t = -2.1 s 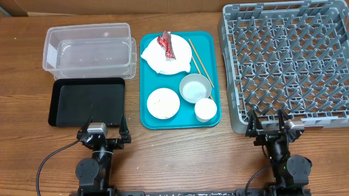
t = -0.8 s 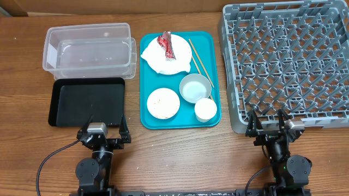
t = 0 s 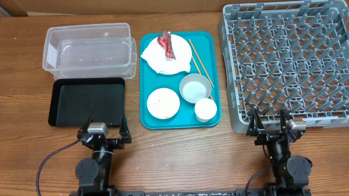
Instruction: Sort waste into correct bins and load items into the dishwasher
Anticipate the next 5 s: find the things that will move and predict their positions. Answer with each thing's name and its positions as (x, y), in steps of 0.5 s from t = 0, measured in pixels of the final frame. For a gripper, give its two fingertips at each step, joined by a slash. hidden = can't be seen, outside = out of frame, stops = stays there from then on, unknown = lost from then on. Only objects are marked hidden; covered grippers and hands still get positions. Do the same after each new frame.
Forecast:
crumpled white napkin: (166, 57) (166, 57) (166, 57) (166, 57) (166, 57) (166, 57) (166, 57) (161, 47) (134, 42) (108, 47) (107, 51)
robot's left gripper: (95, 116)/(124, 115) (98, 107)/(129, 112) (98, 48)/(131, 54) (148, 21)/(175, 28) (160, 40)/(182, 46) (163, 55)/(183, 60) (171, 57)/(171, 57) (167, 36)/(167, 36) (128, 28)/(128, 28) (100, 52)/(117, 46) (94, 35)/(117, 29)
robot's right gripper: (254, 110)/(278, 110) (256, 107)/(283, 105) (263, 81)/(294, 84) (245, 80)/(271, 83) (240, 84)/(265, 89) stops

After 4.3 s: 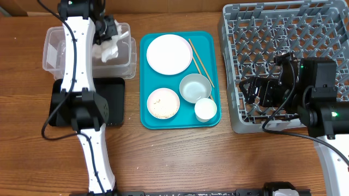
crumpled white napkin: (108, 45) (107, 49) (106, 53) (106, 56) stops
white cup: (206, 110) (206, 110) (206, 110) (206, 110) (206, 110) (206, 110) (209, 114) (203, 80) (204, 65) (211, 63) (227, 69)
robot's left gripper: (109, 41)/(109, 41) (98, 49)/(118, 42) (117, 40)/(140, 40) (178, 76)/(196, 83) (192, 101)/(204, 108) (198, 104)/(198, 104) (201, 108)/(201, 108) (191, 78)/(191, 78) (191, 61)/(191, 61) (197, 64)/(197, 64) (196, 65)/(197, 60)
robot's right gripper: (240, 85)/(265, 91) (240, 85)/(265, 90) (247, 81)/(271, 88) (253, 83)/(277, 91) (252, 86)/(277, 95) (252, 86)/(277, 95) (252, 87)/(276, 96) (238, 71)/(254, 82) (224, 63)/(229, 64) (207, 68)/(209, 63) (209, 67)/(210, 63)

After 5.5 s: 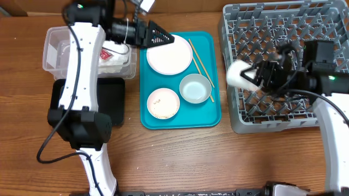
white cup: (242, 76) (262, 96) (258, 102) (253, 102) stops
small pale pink bowl: (163, 103) (163, 103) (163, 103) (163, 103) (163, 103) (163, 103) (163, 103) (155, 100) (133, 93) (112, 85) (102, 91)
rice leftovers: (163, 107) (163, 107) (163, 107) (163, 107) (163, 107) (163, 107) (163, 107) (155, 104) (133, 97) (112, 90) (98, 105)
robot's left gripper: (168, 41)/(174, 39) (155, 38)/(173, 43) (150, 37)/(169, 42) (150, 37)/(170, 42) (140, 50)/(159, 52) (167, 84)/(182, 87) (174, 108)/(185, 112) (175, 114)/(176, 114) (175, 106)/(175, 106) (128, 84)/(128, 84) (105, 91)/(105, 91)
robot's right gripper: (241, 75)/(251, 84) (258, 93)/(273, 105) (252, 97)/(269, 107) (246, 92)/(267, 104) (210, 73)/(230, 82) (238, 61)/(258, 76) (255, 57)/(276, 71) stops

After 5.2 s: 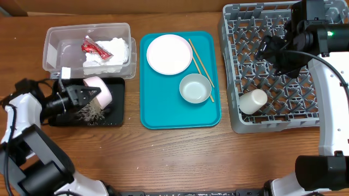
small pale pink bowl: (98, 93) (93, 92) (88, 92) (99, 91) (134, 89) (160, 93) (162, 96) stops
grey bowl: (195, 88) (195, 88) (195, 88) (195, 88) (195, 88) (195, 88) (195, 88) (196, 89) (197, 89) (192, 81) (185, 74)
rice leftovers: (93, 111) (95, 109) (98, 108) stops
robot's left gripper: (100, 89)/(100, 89) (98, 84)/(98, 84) (80, 86)/(80, 86) (89, 86)/(89, 86) (145, 79)/(146, 80) (174, 102)/(174, 102) (170, 96)/(183, 101) (178, 73)/(192, 80) (183, 81)/(185, 81) (180, 70)/(180, 70) (171, 70)/(171, 70)
robot's right gripper: (255, 57)/(276, 71) (255, 58)/(276, 72) (255, 60)/(276, 74) (256, 61)/(277, 74) (256, 61)/(277, 74) (256, 61)/(277, 75) (256, 61)/(277, 75) (256, 61)/(277, 75) (256, 61)/(277, 75) (256, 61)/(277, 75) (241, 56)/(262, 68)

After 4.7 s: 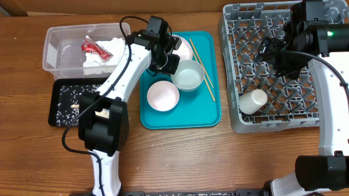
grey bowl: (188, 76) (184, 73) (187, 77) (190, 80) (190, 78) (191, 76) (204, 63) (225, 43) (247, 23) (250, 21) (242, 32)
robot's left gripper: (175, 71)/(175, 71) (170, 69)/(170, 70) (172, 71)/(175, 71) (166, 71)/(180, 73) (140, 41)/(154, 40) (125, 41)/(151, 37) stops
robot's right gripper: (254, 59)/(276, 73) (225, 56)/(245, 67) (205, 66)/(223, 76) (201, 68)/(219, 78) (199, 83)/(209, 89) (204, 88)/(204, 88) (264, 25)/(264, 25) (281, 7)/(281, 7) (268, 17)/(268, 17) (255, 24)/(258, 24) (229, 38)/(248, 36)

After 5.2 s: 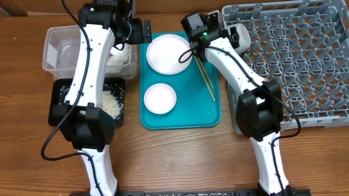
small pale pink bowl: (160, 99) (160, 99) (160, 99) (214, 61) (253, 42) (265, 50) (265, 52) (266, 52) (263, 55) (261, 56) hidden
robot's right gripper: (216, 43)/(239, 41) (176, 64)/(194, 67) (174, 101)/(177, 102) (209, 79)/(209, 79) (294, 45)/(294, 45) (276, 52)/(277, 52) (279, 52)/(279, 52) (278, 54)/(278, 54) (273, 57)/(273, 57) (261, 67)/(270, 65) (234, 59)/(259, 56)

